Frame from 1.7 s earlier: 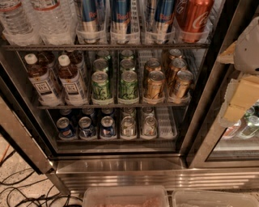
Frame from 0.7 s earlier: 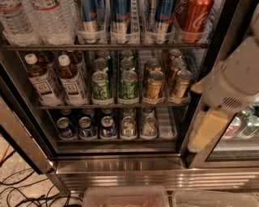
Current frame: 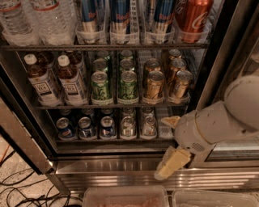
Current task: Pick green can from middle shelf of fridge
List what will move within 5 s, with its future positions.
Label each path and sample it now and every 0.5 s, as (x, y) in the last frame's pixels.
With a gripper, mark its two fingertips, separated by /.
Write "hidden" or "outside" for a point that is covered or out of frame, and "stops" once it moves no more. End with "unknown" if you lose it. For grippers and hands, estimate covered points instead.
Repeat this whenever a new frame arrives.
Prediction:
robot gripper: (161, 120)/(157, 178) (149, 122)/(139, 180) (142, 119)/(128, 179) (139, 116)/(123, 177) (141, 117)/(118, 175) (142, 104)/(109, 158) (144, 98)/(104, 148) (147, 98)/(104, 141) (153, 101)/(107, 136) (156, 101)/(109, 135) (161, 102)/(113, 133)

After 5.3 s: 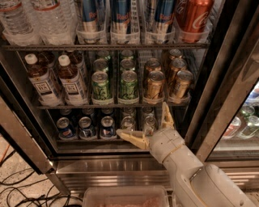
robot gripper: (164, 103)/(117, 132) (163, 104)/(119, 129) (158, 104)/(122, 124) (147, 108)/(133, 116) (144, 108)/(135, 114) (150, 106)/(129, 118) (151, 106)/(128, 120) (149, 102)/(126, 117) (148, 98)/(124, 111) (144, 92)/(121, 105) (142, 87)/(119, 100)

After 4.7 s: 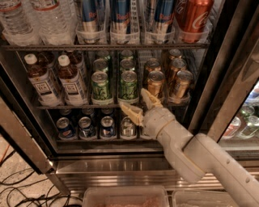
green soda can: (128, 86) (128, 86) (128, 86) (128, 86) (128, 86) (128, 85) (128, 84) (126, 79) (122, 82) (123, 97) (125, 110)
robot gripper: (142, 90)/(120, 103) (141, 86)/(119, 98) (140, 82)/(117, 92) (139, 80)/(115, 89) (139, 80)/(116, 89) (139, 80)/(117, 88) (140, 78)/(117, 87) (138, 73)/(115, 84) (134, 74)/(111, 89) (133, 87)/(112, 108) (136, 100)/(114, 121)

